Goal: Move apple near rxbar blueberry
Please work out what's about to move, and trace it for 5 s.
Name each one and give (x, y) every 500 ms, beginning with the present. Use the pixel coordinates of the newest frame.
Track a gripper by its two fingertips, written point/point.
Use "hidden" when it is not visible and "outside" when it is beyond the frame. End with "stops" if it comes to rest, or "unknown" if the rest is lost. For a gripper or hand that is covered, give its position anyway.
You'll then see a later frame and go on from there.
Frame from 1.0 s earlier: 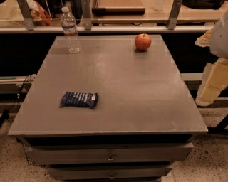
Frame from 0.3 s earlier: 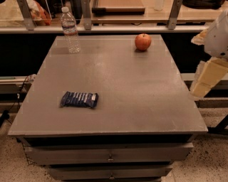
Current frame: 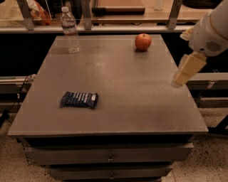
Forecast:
red apple: (143, 42) (143, 42) (143, 42) (143, 42) (143, 42) (143, 42) (142, 42) (141, 44) (138, 46) (136, 57) (131, 75)
gripper with yellow fingers: (175, 85)/(181, 37) (156, 69)/(170, 29) (146, 59)/(161, 29) (139, 53)/(153, 32) (133, 46)/(145, 35) (133, 45)/(144, 35) (134, 44)/(142, 35) (132, 46)/(139, 36) (130, 48)/(135, 37) (128, 64)/(131, 47) (124, 82)/(124, 63)

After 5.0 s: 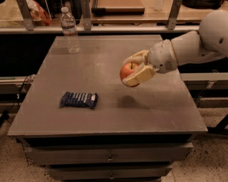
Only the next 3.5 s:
red apple: (131, 75) (120, 83) (112, 86) (111, 90) (111, 92) (110, 93) stops
gripper with yellow fingers: (124, 82)/(124, 63) (113, 92)/(112, 71) (105, 96)/(104, 75) (103, 100)/(103, 78) (103, 101)/(104, 81) (102, 103)/(103, 82) (103, 105)/(104, 81) (103, 106)/(104, 80)

